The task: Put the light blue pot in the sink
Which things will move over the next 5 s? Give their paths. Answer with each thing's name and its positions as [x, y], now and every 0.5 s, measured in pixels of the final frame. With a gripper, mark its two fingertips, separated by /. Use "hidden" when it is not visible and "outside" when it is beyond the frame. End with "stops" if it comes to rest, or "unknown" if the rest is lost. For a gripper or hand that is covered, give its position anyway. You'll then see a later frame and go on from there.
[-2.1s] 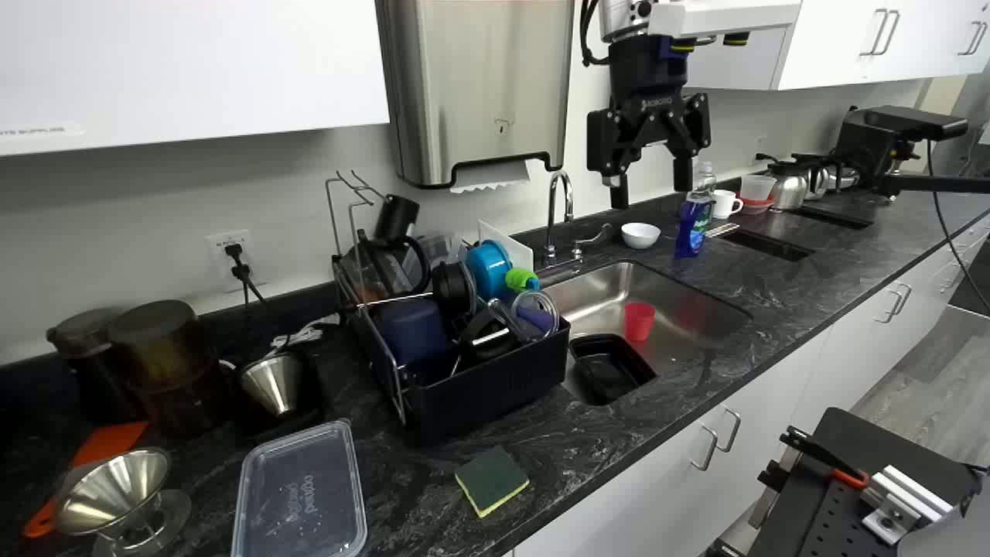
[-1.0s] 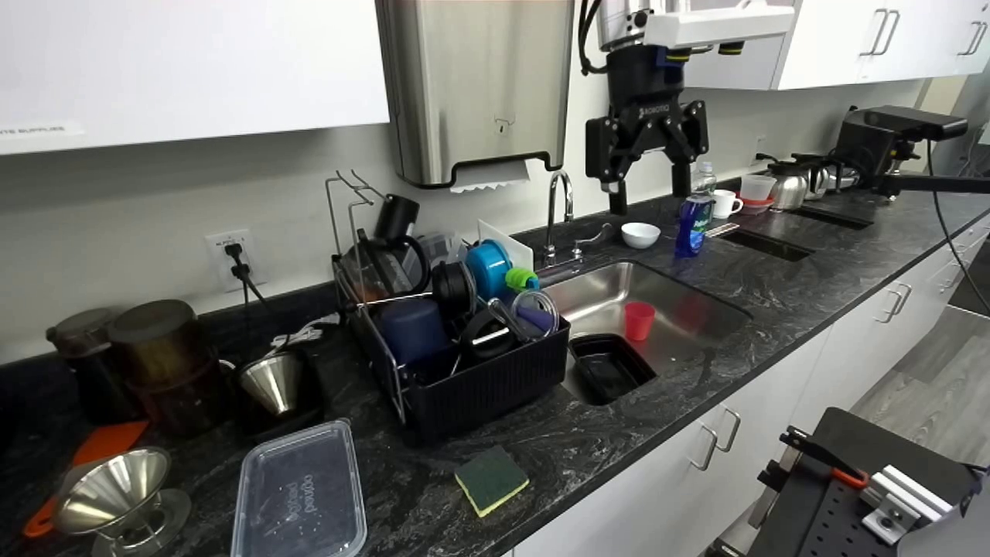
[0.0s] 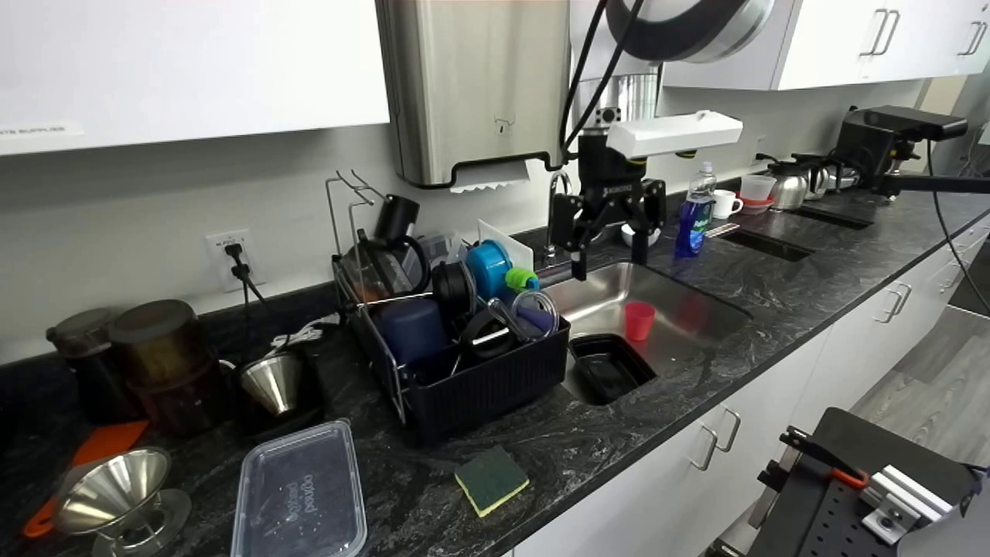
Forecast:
gripper: [635, 261]/[581, 276] [614, 279]/[562, 292] [595, 276]/[545, 288] [578, 275]/[531, 290] [568, 271]/[522, 287] [559, 267]/[513, 281] [554, 272]/[508, 285] stops

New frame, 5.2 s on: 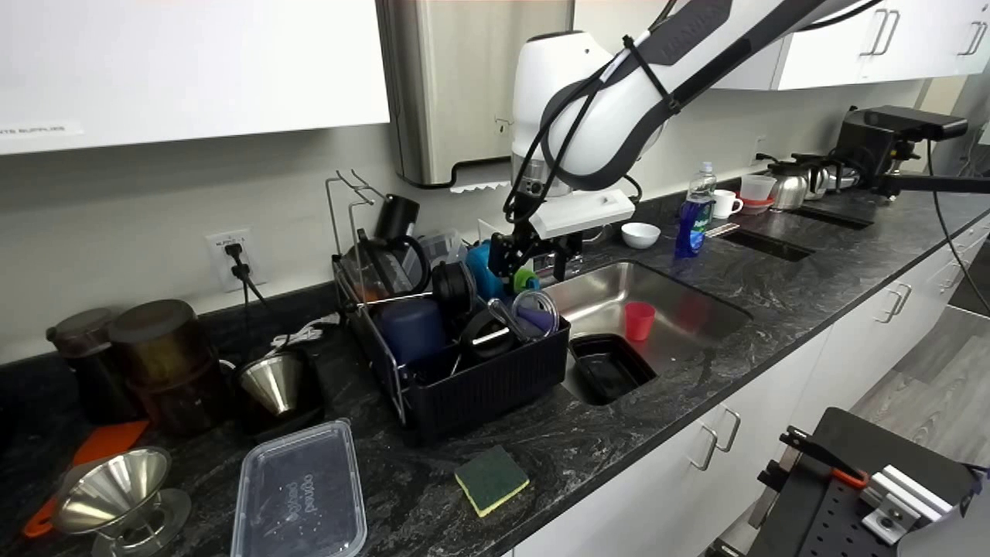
light blue pot with green handle: [497, 271] [497, 271] [497, 271] [497, 271] [497, 271] [496, 270] [493, 267] [489, 262] [485, 249] [481, 231] [484, 226]
gripper: [554, 278]/[510, 292] [554, 278]/[510, 292] [554, 278]/[509, 292] [547, 278]/[503, 293] [543, 280]/[500, 295] [532, 285]/[502, 296] [517, 284]/[502, 290] [515, 282]/[503, 287] [512, 266]/[500, 271] [510, 251]/[498, 256] [519, 242]/[507, 248]

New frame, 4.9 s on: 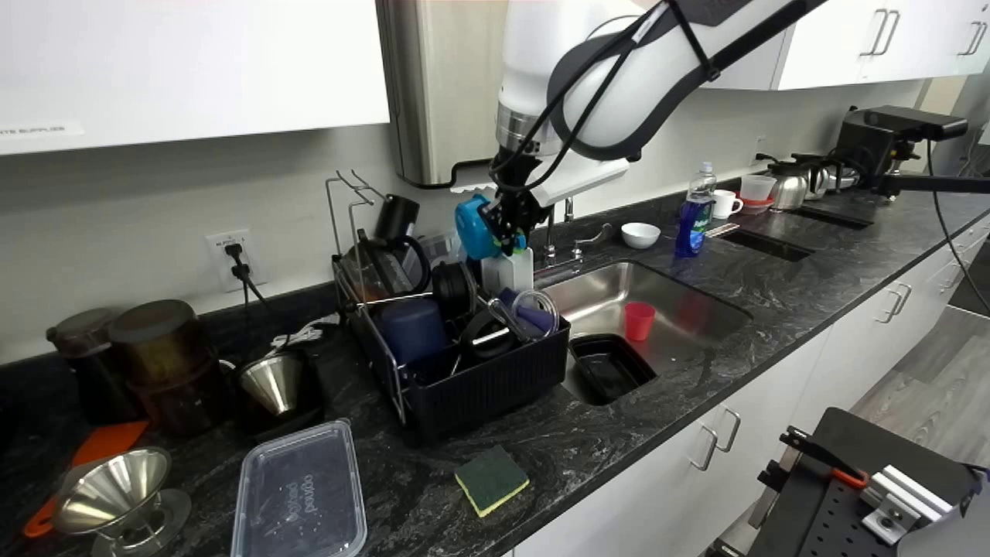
light blue pot with green handle: [484, 227] [485, 223] [497, 222] [518, 222] [537, 220] [555, 217] [579, 212] [612, 221] [626, 253] [619, 280] [595, 289]
gripper: [518, 245]/[506, 250] [523, 236]/[511, 243] [542, 229]/[530, 237] [567, 228]/[555, 236] [585, 224]/[574, 231] [597, 220]/[586, 226] [617, 214]/[606, 219] [652, 219]/[641, 224] [667, 252]/[657, 258] [646, 284]/[635, 290] [610, 299]/[600, 303]

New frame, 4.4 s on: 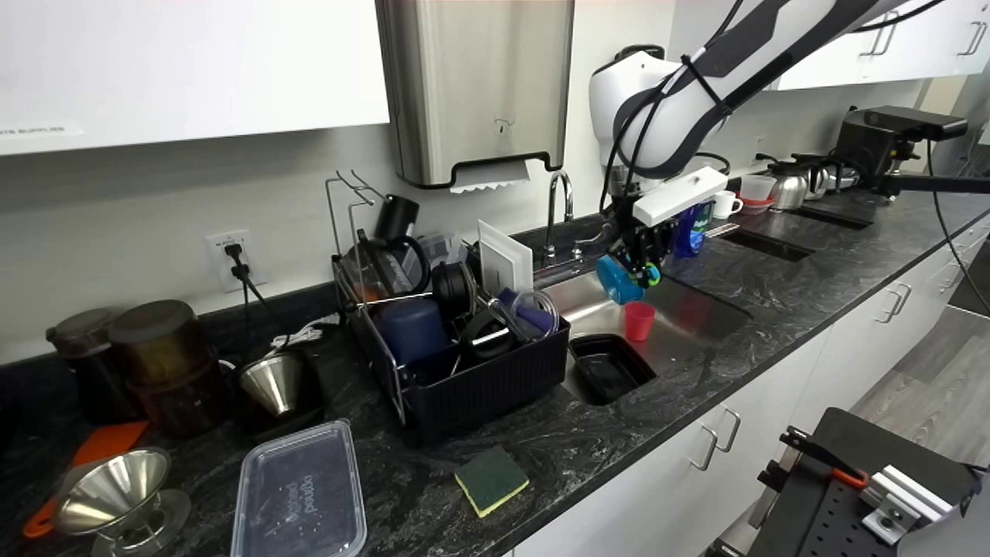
light blue pot with green handle: [623, 278] [599, 288] [581, 295] [601, 290] [616, 293] [632, 291] [641, 286] [646, 288] [659, 292] [671, 295] [683, 299]
gripper: [654, 279]/[643, 285] [613, 298]/[603, 302] [613, 297]/[604, 301] [633, 290]/[625, 295] [645, 294]/[637, 300] [660, 292]/[650, 298] [663, 287]/[652, 292] [660, 292]/[649, 297] [669, 299]/[658, 303] [682, 301]/[670, 306] [687, 307]/[676, 311]

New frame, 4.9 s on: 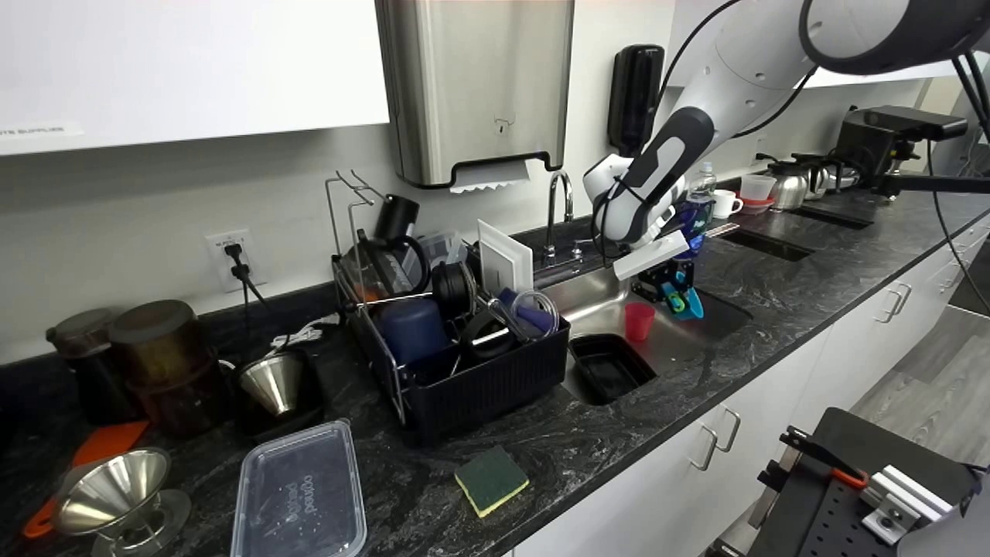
light blue pot with green handle: [682, 299] [686, 304] [690, 310] [692, 316] [686, 320] [678, 324] [674, 326] [669, 329] [668, 331] [668, 333] [664, 340]
gripper: [686, 306]/[675, 310] [690, 313]/[679, 317] [693, 319]/[682, 324] [695, 326]/[684, 331] [688, 330]/[677, 335] [680, 334]/[670, 339] [675, 334]/[665, 339] [672, 338]/[662, 343] [671, 340]/[662, 345] [673, 340]/[659, 346] [679, 333]/[647, 348]

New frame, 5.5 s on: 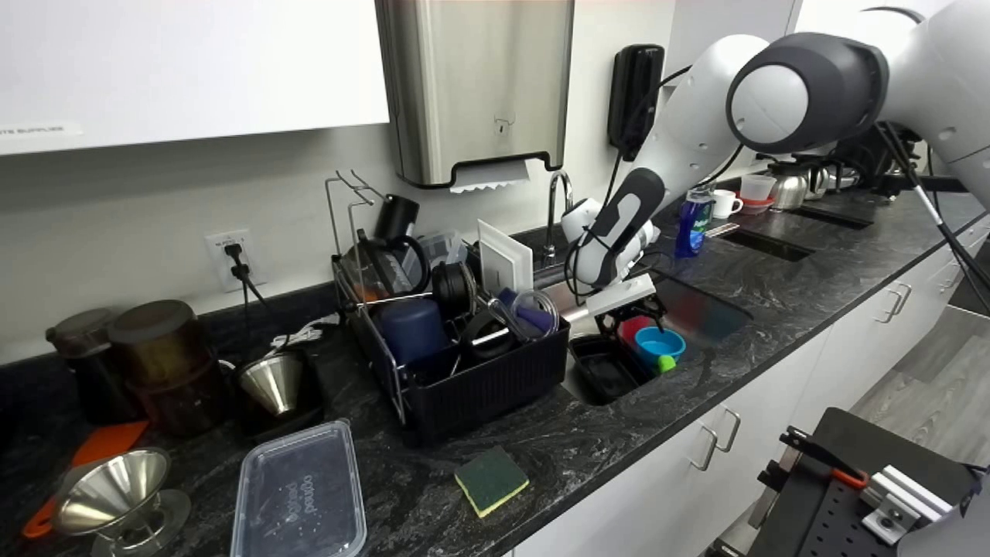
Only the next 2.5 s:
gripper: [660, 331]/[624, 344] [620, 313]/[583, 322] [615, 306]/[579, 315] [624, 283]/[593, 294] [638, 259]/[607, 270] [628, 242]/[597, 256]

